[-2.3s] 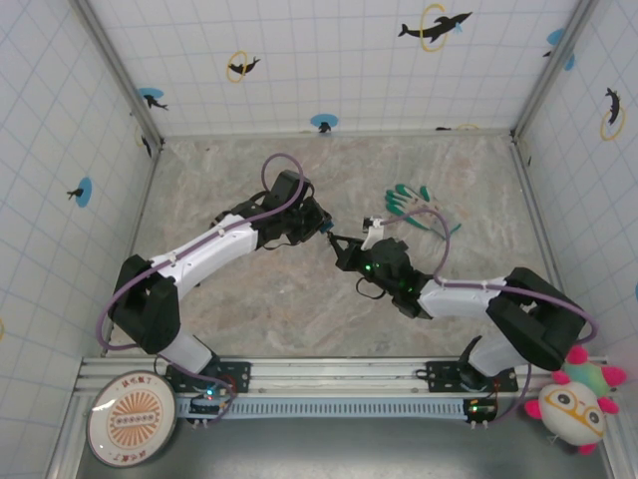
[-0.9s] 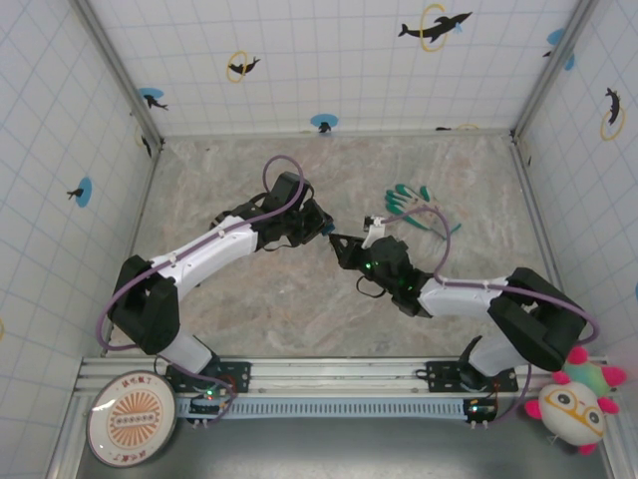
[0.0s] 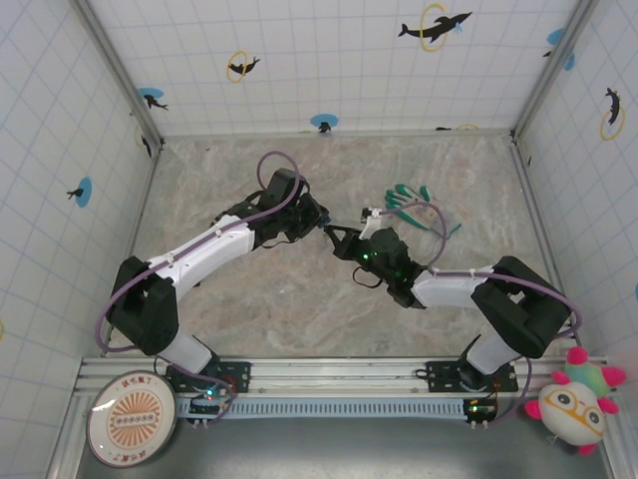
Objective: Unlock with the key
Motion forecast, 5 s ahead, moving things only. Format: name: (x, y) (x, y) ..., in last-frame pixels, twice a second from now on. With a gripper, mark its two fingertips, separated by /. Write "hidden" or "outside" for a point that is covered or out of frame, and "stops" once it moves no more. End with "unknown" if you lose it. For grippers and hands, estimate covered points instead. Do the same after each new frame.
blue padlock: (322, 220) (321, 212) (320, 207) (317, 203) (314, 201) (312, 202) (311, 207) (314, 216) (320, 221) stops
silver keys on a ring: (325, 231) (323, 224) (323, 219) (321, 216) (319, 214) (317, 214) (315, 219) (319, 228) (326, 234) stops
robot's left gripper: (318, 222)/(327, 213) (316, 215)/(325, 207) (316, 210)/(325, 202) (313, 206)/(322, 198) (311, 206)/(319, 198) (309, 204)/(317, 196) (309, 208)/(317, 200) (309, 219)/(317, 211) (316, 223)/(325, 215) stops
robot's right gripper: (330, 227)/(330, 227) (327, 220)/(327, 220) (328, 215)/(328, 215) (325, 211)/(325, 212) (323, 211)/(323, 211) (322, 210)/(322, 210) (321, 214)/(321, 214) (320, 226)/(322, 227) (327, 237)/(336, 237) (331, 232)/(343, 233) (325, 227)/(337, 227)

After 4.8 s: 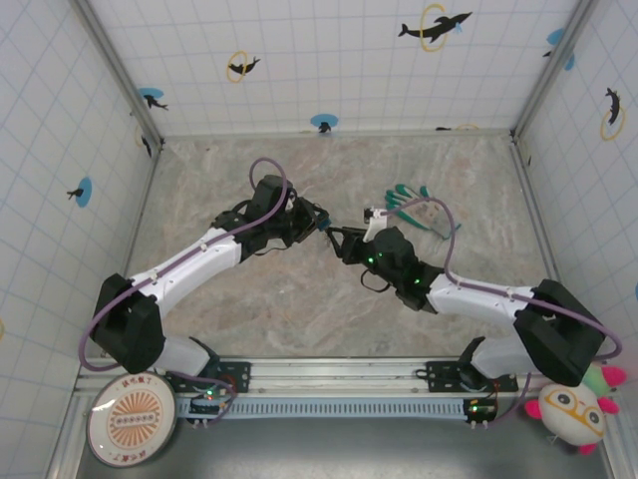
blue padlock: (321, 222) (322, 221) (323, 220) (327, 221) (338, 224) (343, 226) (348, 228) (353, 229) (358, 225) (338, 229) (311, 236)
silver keys on a ring: (328, 235) (328, 235) hidden hidden hidden hidden hidden (335, 232) (340, 225) hidden hidden
robot's left gripper: (318, 224)/(326, 215) (319, 224)/(327, 215) (320, 223)/(328, 214) (305, 216)/(317, 203) (298, 207)/(314, 202) (312, 219)/(326, 217) (320, 224)/(328, 224) (327, 233)/(331, 233) (300, 223)/(311, 221) (295, 214)/(308, 211) (298, 215)/(310, 212)
robot's right gripper: (330, 229)/(342, 230) (320, 224)/(330, 224) (323, 222)/(326, 222) (328, 229)/(332, 228) (339, 237)/(342, 236) (337, 243)/(340, 240) (340, 241)/(342, 239) (353, 227)/(356, 225) (357, 224)/(361, 223) (331, 233)/(335, 233) (294, 227)/(297, 228)

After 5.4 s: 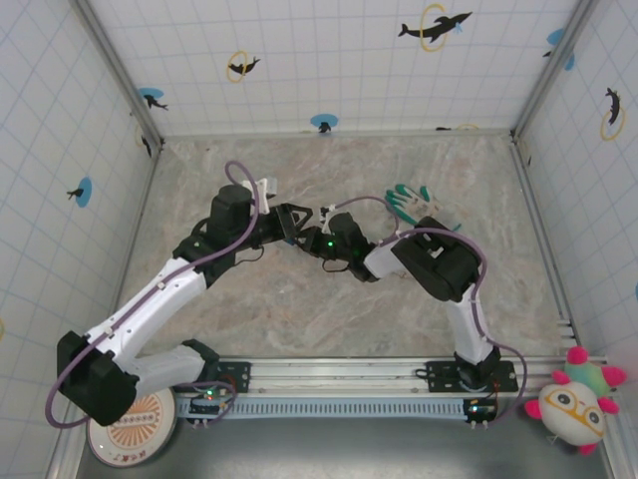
silver keys on a ring: (403, 274) (403, 274) (403, 274) hidden (403, 274) (403, 274) hidden hidden hidden (384, 245) (375, 241)
robot's left gripper: (299, 216)/(311, 212) (301, 218)/(312, 214) (301, 219)/(313, 215) (301, 227)/(315, 221) (321, 246)/(336, 241) (342, 253)/(357, 248) (343, 254)/(357, 249) (343, 254)/(357, 250) (343, 254)/(357, 250) (340, 242)/(355, 239) (341, 218)/(352, 223)
robot's right gripper: (291, 236)/(294, 237) (292, 239)/(294, 240) (298, 240)/(305, 243) (326, 235)/(336, 238) (368, 235)/(381, 238) (406, 255)/(419, 259) (401, 265)/(413, 267) (400, 269)/(407, 271) (402, 269)/(403, 269) (395, 247)/(395, 247) (373, 230)/(373, 230)

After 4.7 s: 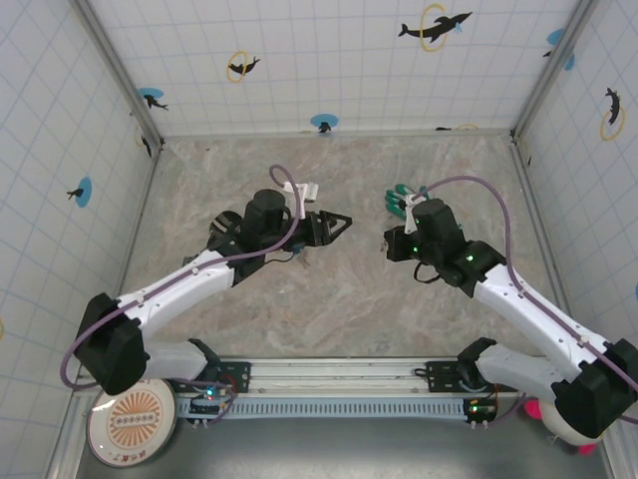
silver keys on a ring: (384, 245) (369, 238) (359, 232) stops
robot's left gripper: (337, 222)/(351, 222) (347, 225)/(355, 234) (354, 236)/(358, 246) (358, 239)/(360, 244) (355, 242)/(358, 247) (356, 236)/(360, 242) (355, 239)/(356, 241) (354, 242)/(354, 242) (351, 232)/(356, 240) (355, 233)/(358, 238) (356, 236)/(358, 239)
robot's right gripper: (386, 235)/(386, 235) (365, 229)/(366, 229) (357, 223)/(358, 223) stops

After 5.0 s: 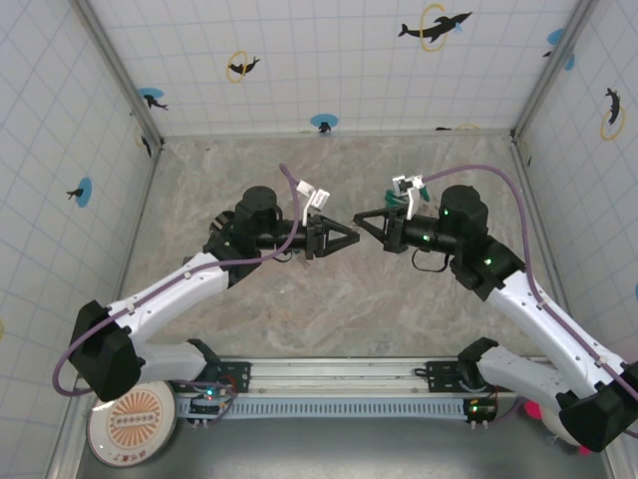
silver keys on a ring: (356, 229) (358, 233) (358, 232) (359, 235) (359, 241) (359, 243) (358, 244) (359, 242) (365, 235) (370, 215) (362, 213)
robot's left gripper: (356, 236)/(358, 239) (356, 237)/(356, 238) (355, 239)/(355, 240) (353, 242)/(353, 242) (349, 252)/(349, 253) (353, 252)/(354, 252) (355, 251)/(355, 251) (354, 252)/(354, 252) (342, 243)/(347, 246) (331, 216)/(337, 217) (345, 216)/(350, 218)
robot's right gripper: (356, 218)/(356, 218) (356, 218)/(356, 218) (358, 216)/(359, 216) (360, 220)/(360, 220) (369, 230)/(374, 229) (358, 238)/(365, 235) (356, 239)/(358, 238) (358, 240)/(358, 240) (370, 225)/(370, 225) (377, 212)/(377, 212) (367, 211)/(367, 211)

